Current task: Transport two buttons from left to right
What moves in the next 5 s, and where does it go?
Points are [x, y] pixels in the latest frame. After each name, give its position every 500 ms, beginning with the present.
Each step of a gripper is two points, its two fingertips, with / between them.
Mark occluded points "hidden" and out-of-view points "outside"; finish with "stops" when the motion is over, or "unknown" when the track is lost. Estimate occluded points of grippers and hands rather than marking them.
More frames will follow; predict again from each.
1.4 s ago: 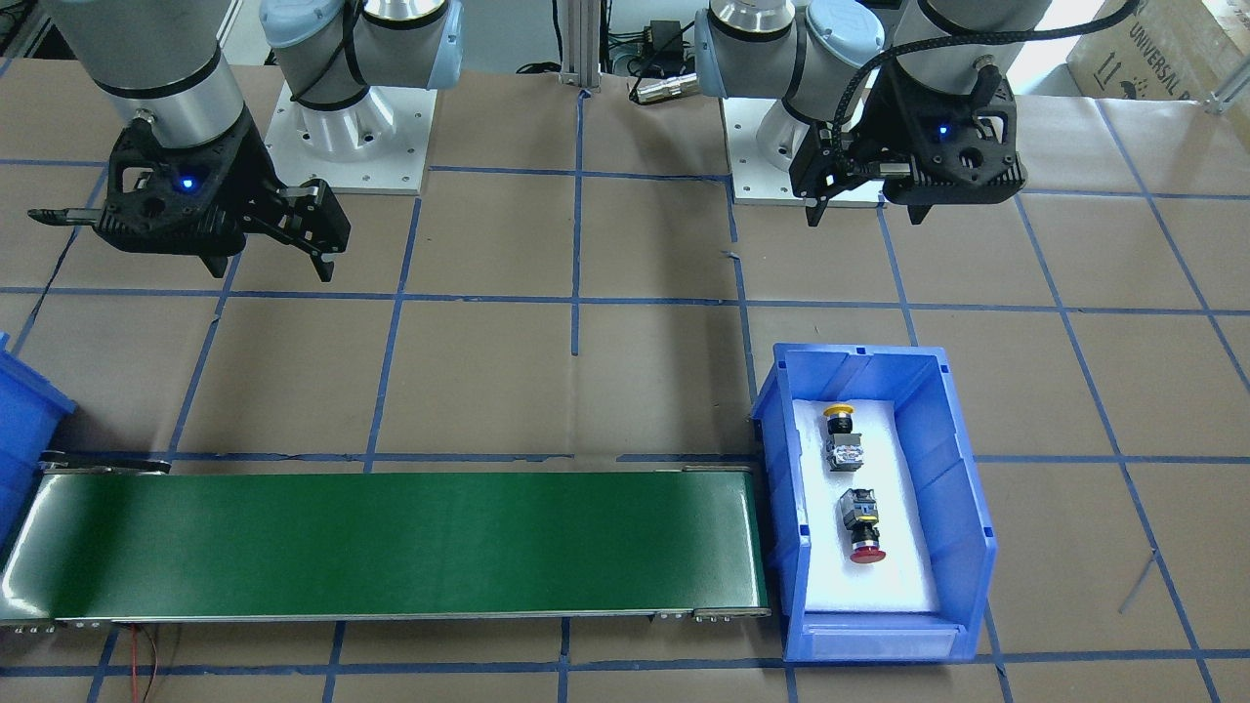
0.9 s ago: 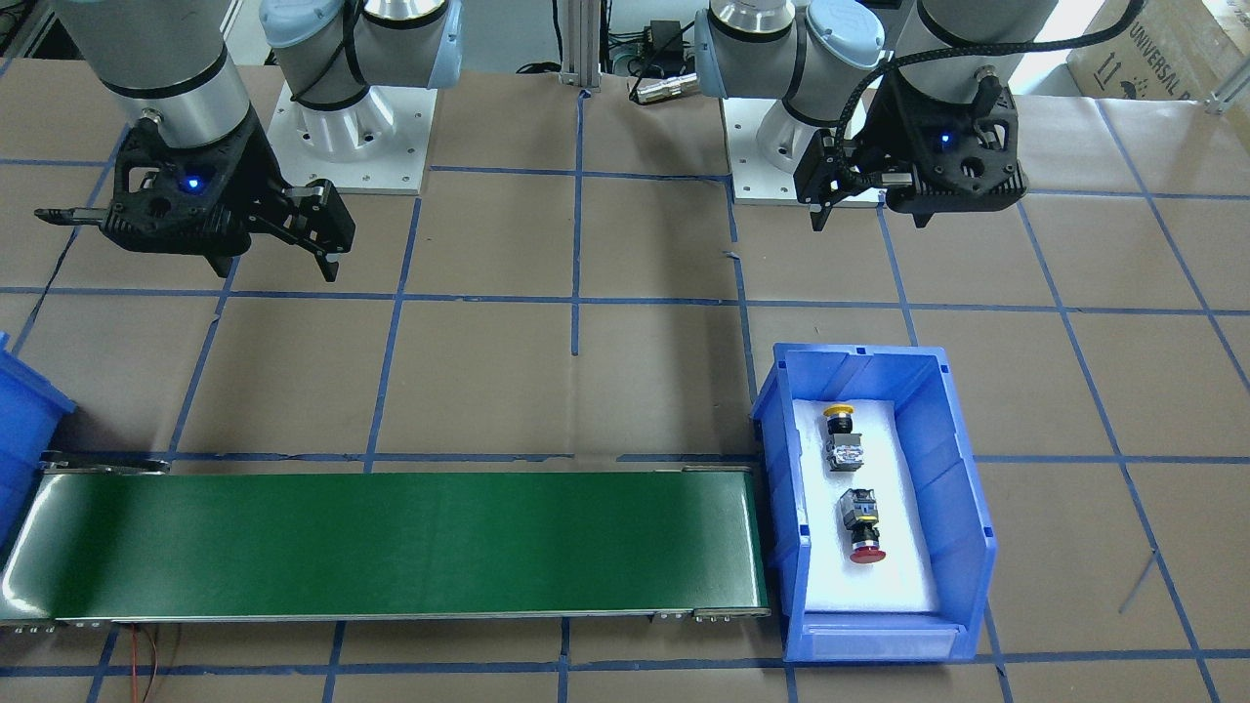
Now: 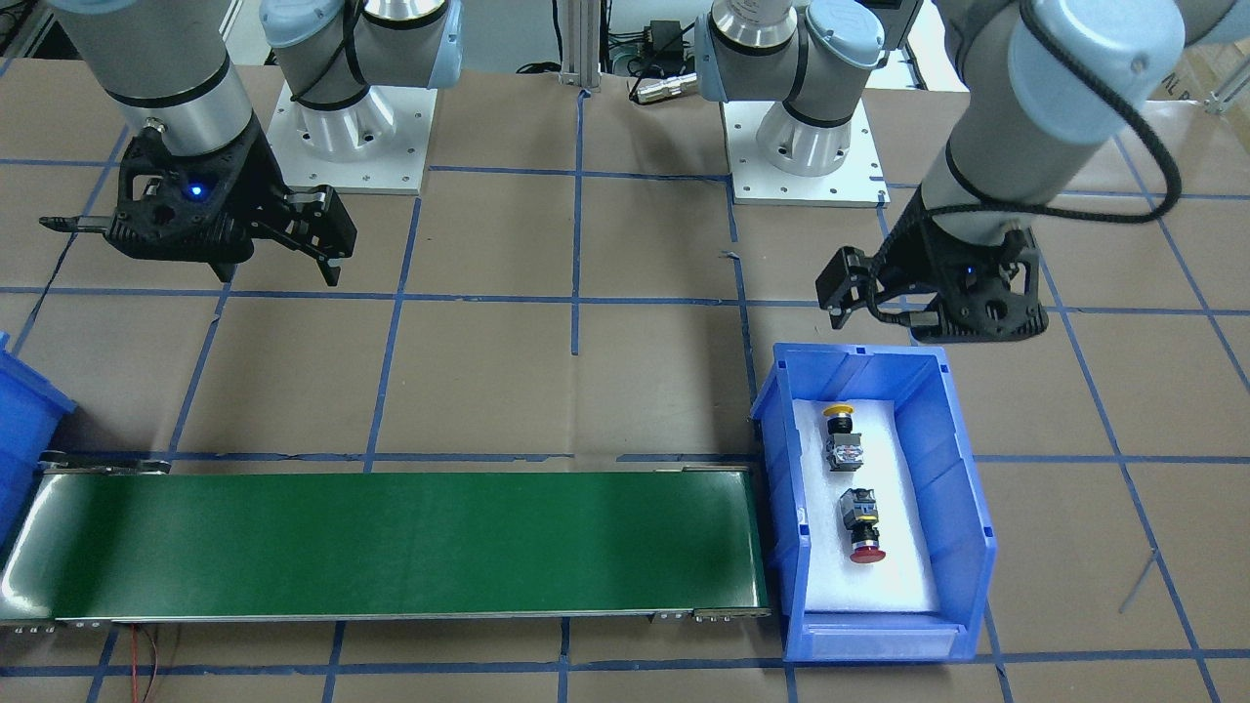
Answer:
yellow-capped push button: [844, 437] [844, 437] [844, 437] [844, 437] [844, 437] [844, 437] [847, 442] [809, 456] [758, 473] [706, 490] [690, 506]
robot's left gripper: [929, 340]/[840, 342] [929, 427]/[848, 426] [908, 447]/[832, 447] [885, 455]/[814, 454] [876, 461]/[808, 460] [865, 464]/[815, 463] [868, 473]/[837, 472] [895, 472]/[861, 472] [831, 473]/[796, 473] [738, 516]/[702, 516] [708, 552]/[673, 552]

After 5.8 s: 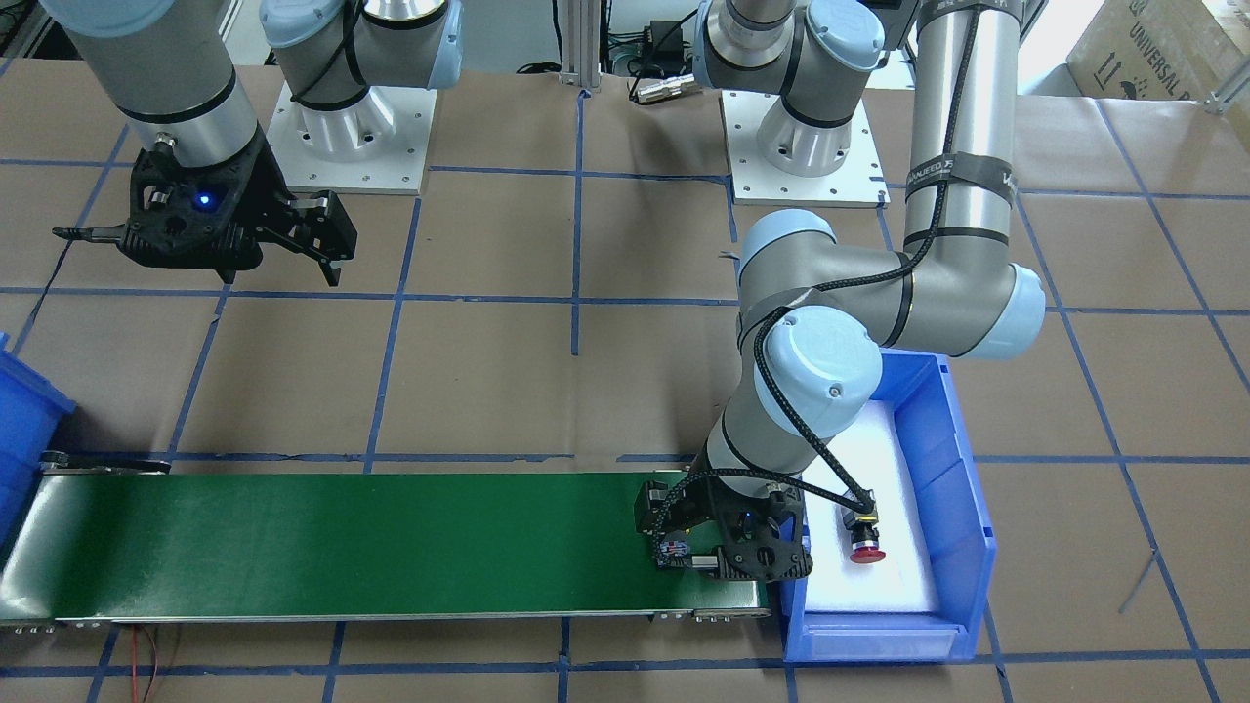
yellow-capped push button: [670, 531] [656, 531] [643, 531] [630, 531] [617, 531] [604, 531] [591, 531] [578, 531] [564, 531] [550, 531] [537, 531]
robot's left gripper: [721, 537]/[659, 538] [756, 461]/[675, 460] [871, 350]/[779, 349] [950, 260]/[856, 265] [914, 251]/[819, 252] [915, 250]/[819, 251] [929, 252]/[834, 256] [935, 259]/[841, 262] [951, 365]/[854, 363] [933, 479]/[847, 477] [918, 510]/[839, 511]

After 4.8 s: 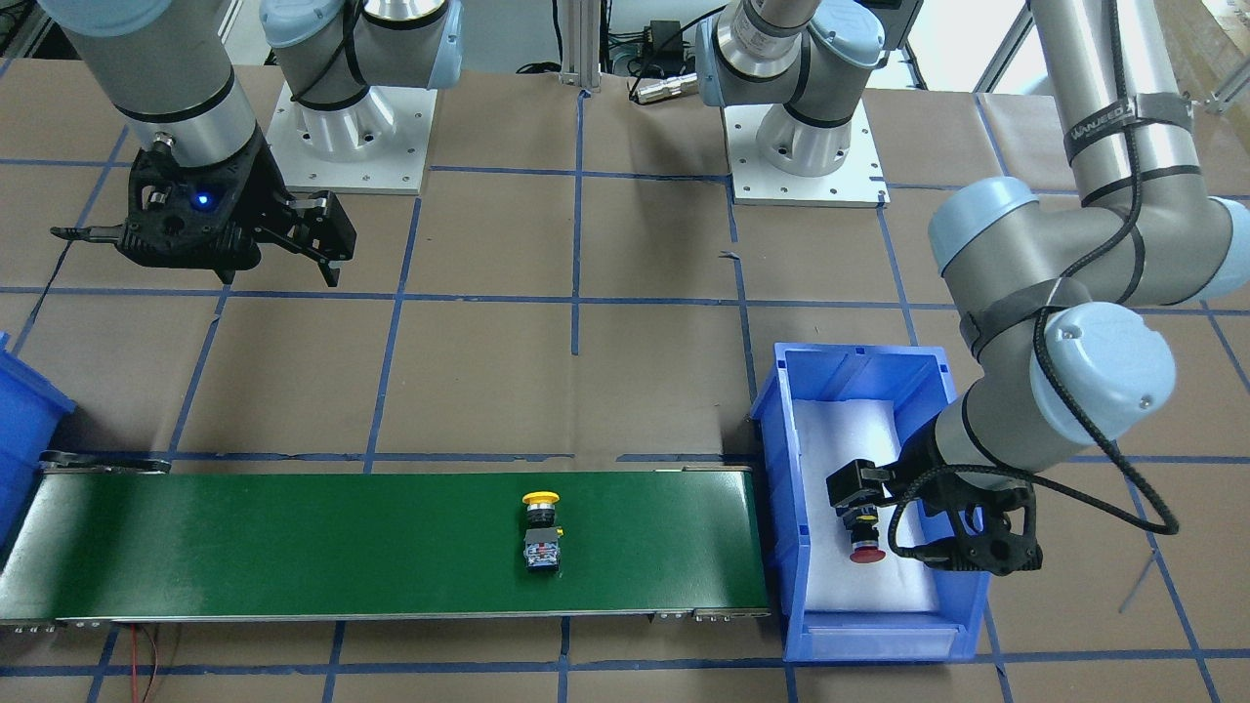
yellow-capped push button: [541, 531] [529, 531] [517, 531] [501, 531] [487, 532] [474, 532] [462, 533] [413, 526] [322, 510] [273, 502] hidden
red-capped push button: [861, 525] [861, 525] [861, 525] [866, 528] [851, 516] [821, 493] [790, 469] [774, 457] hidden hidden [683, 545]
robot's left gripper: [922, 505]/[841, 505] [910, 507]/[835, 508] [895, 516]/[826, 518] [879, 521]/[831, 522] [888, 506]/[861, 507] [896, 441]/[866, 442] [805, 438]/[775, 439] [719, 485]/[689, 485] [707, 523]/[678, 525] [713, 533]/[682, 535] [752, 506]/[677, 508]
robot's right gripper: [331, 281]/[237, 278] [328, 291]/[231, 288] [364, 385]/[268, 380] [441, 473]/[348, 468] [498, 488]/[411, 485] [516, 498]/[435, 497] [507, 506]/[434, 506] [457, 520]/[422, 522] [381, 519]/[351, 520] [127, 438]/[91, 441] outside

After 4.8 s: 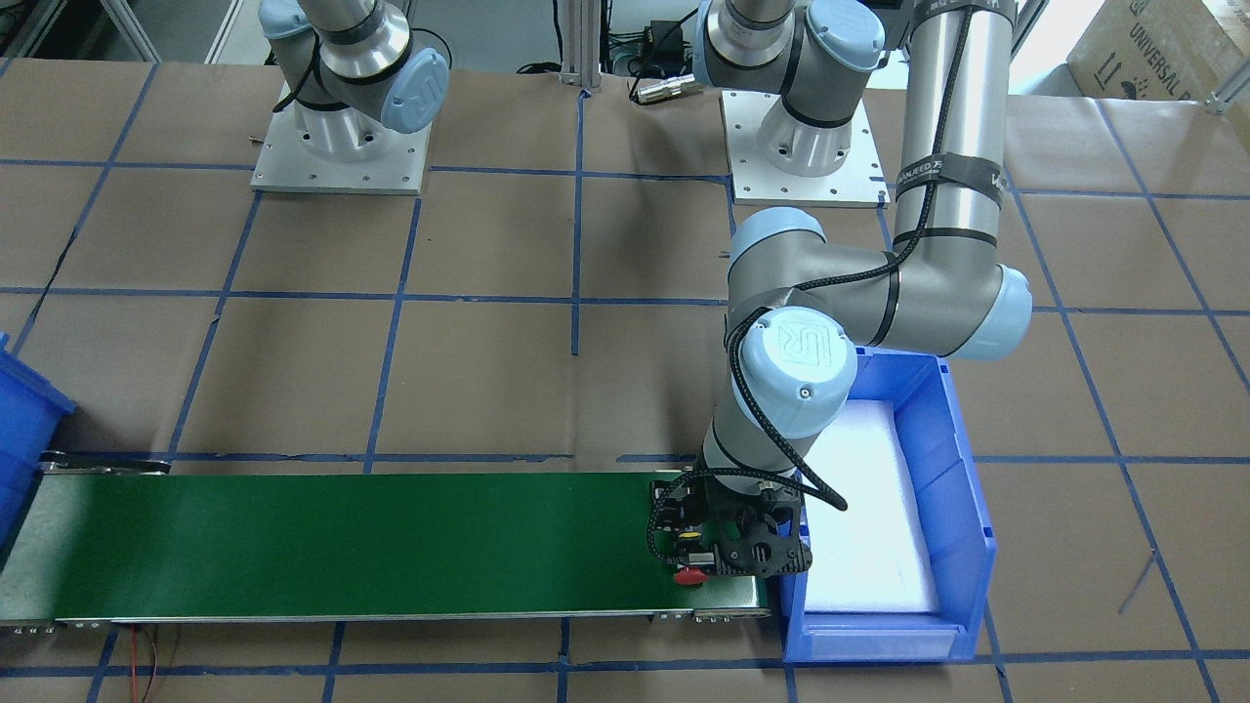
red-capped push button: [687, 545] [675, 545] [663, 545] [650, 545] [639, 545] [628, 545] [613, 545] [598, 545] [585, 546] [572, 547] [556, 547]
robot's left gripper: [735, 529]/[678, 531] [804, 419]/[719, 421] [853, 275]/[766, 279] [901, 234]/[809, 232] [900, 243]/[809, 248] [881, 239]/[788, 242] [898, 221]/[803, 226] [920, 230]/[825, 239] [937, 233]/[842, 244] [940, 252]/[845, 263] [951, 254]/[856, 266]
robot's right gripper: outside outside outside outside outside outside [133, 381]/[25, 380] [260, 379]/[156, 377] [268, 379]/[166, 376] [274, 375]/[173, 373] [276, 374]/[176, 372]

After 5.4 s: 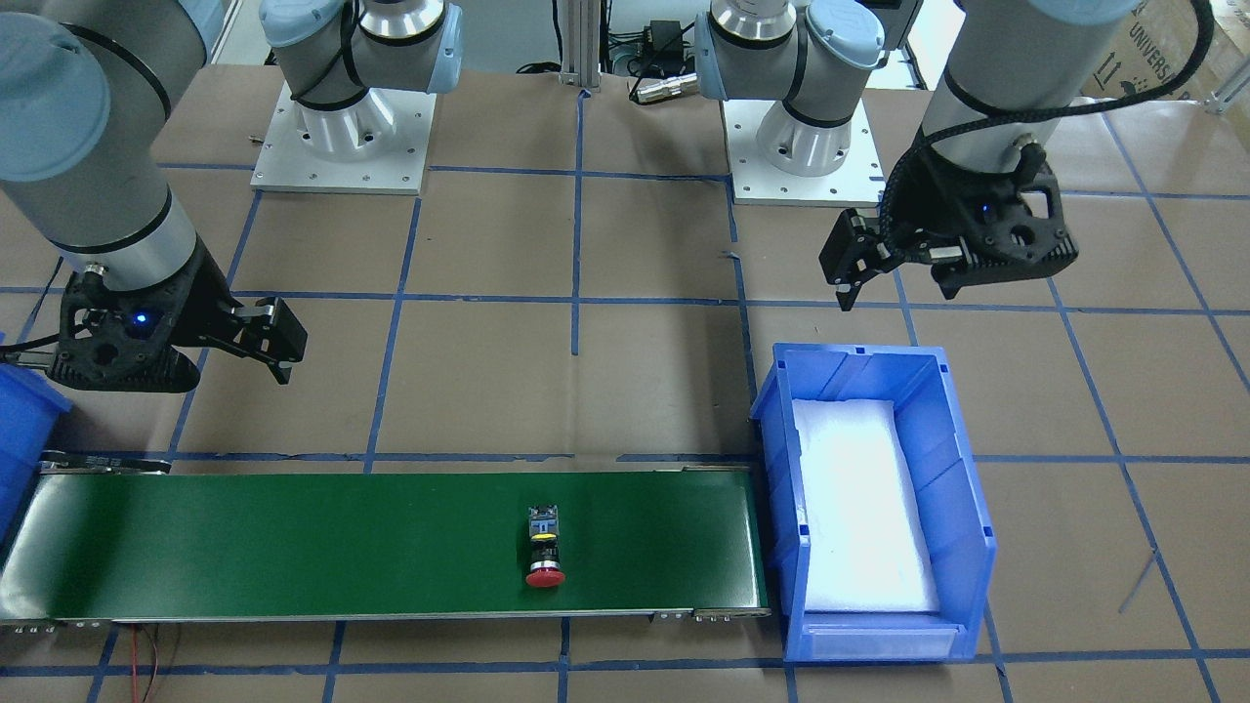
red-capped push button: [543, 547] [531, 547] [518, 547] [506, 547] [497, 546] [488, 545] [473, 543] [288, 486] hidden hidden hidden
robot's left gripper: [940, 286]/[846, 297] [877, 249]/[784, 242] [955, 231]/[861, 230] [969, 235]/[876, 237] [974, 238]/[881, 240] [997, 237]/[903, 244] [1029, 237]/[937, 247] [1044, 251]/[951, 263] [1055, 267]/[961, 280] [1048, 264]/[956, 276] [1045, 259]/[952, 272]
robot's right gripper: [283, 376]/[185, 373] [389, 440]/[294, 435] [478, 483]/[390, 478] [515, 507]/[432, 501] [519, 522]/[440, 513] [517, 524]/[446, 515] [501, 516]/[473, 511] [406, 467]/[373, 464] [15, 373]/outside outside outside

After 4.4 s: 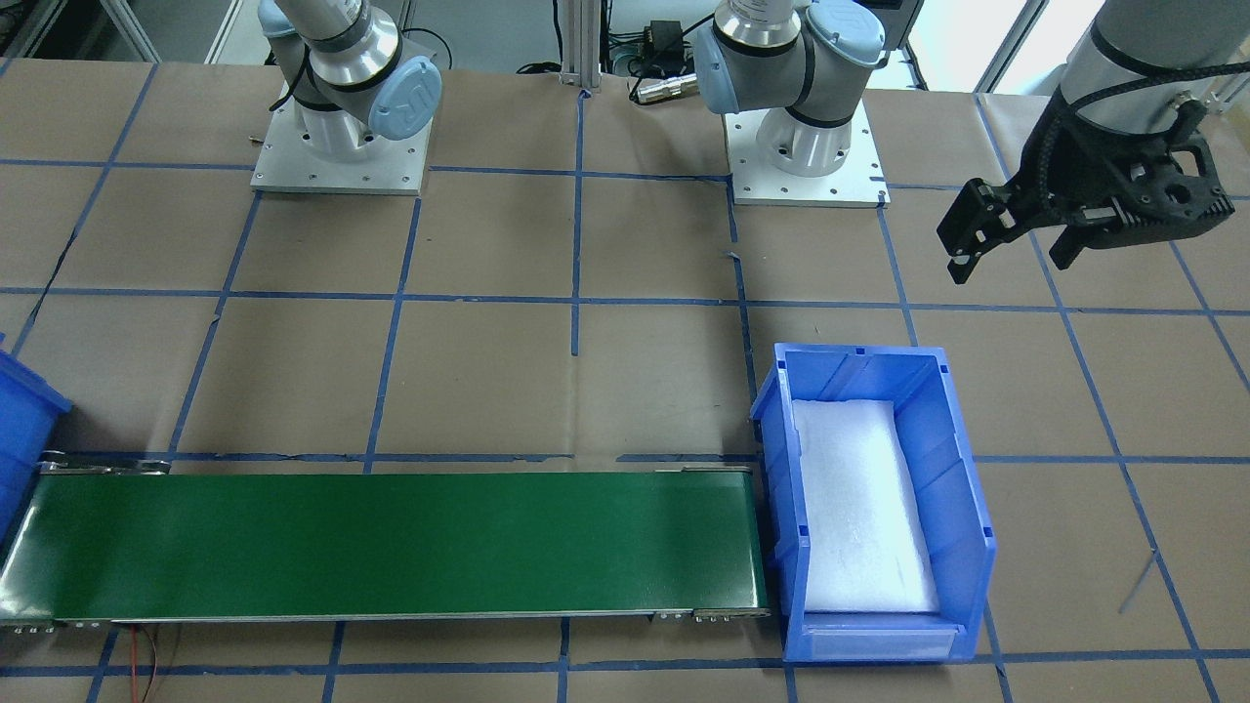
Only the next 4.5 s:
robot's left gripper: [1050, 264]/[957, 277] [1046, 261]/[953, 274] [1046, 251]/[953, 263] [1055, 228]/[958, 240] [1040, 218]/[945, 229] [989, 224]/[895, 231] [919, 233]/[825, 231] [905, 245]/[815, 240] [920, 262]/[829, 260] [908, 282]/[816, 277]
robot's right gripper: outside outside outside outside outside outside outside [9, 331]/outside [250, 326]/[148, 319] [333, 331]/[236, 321]

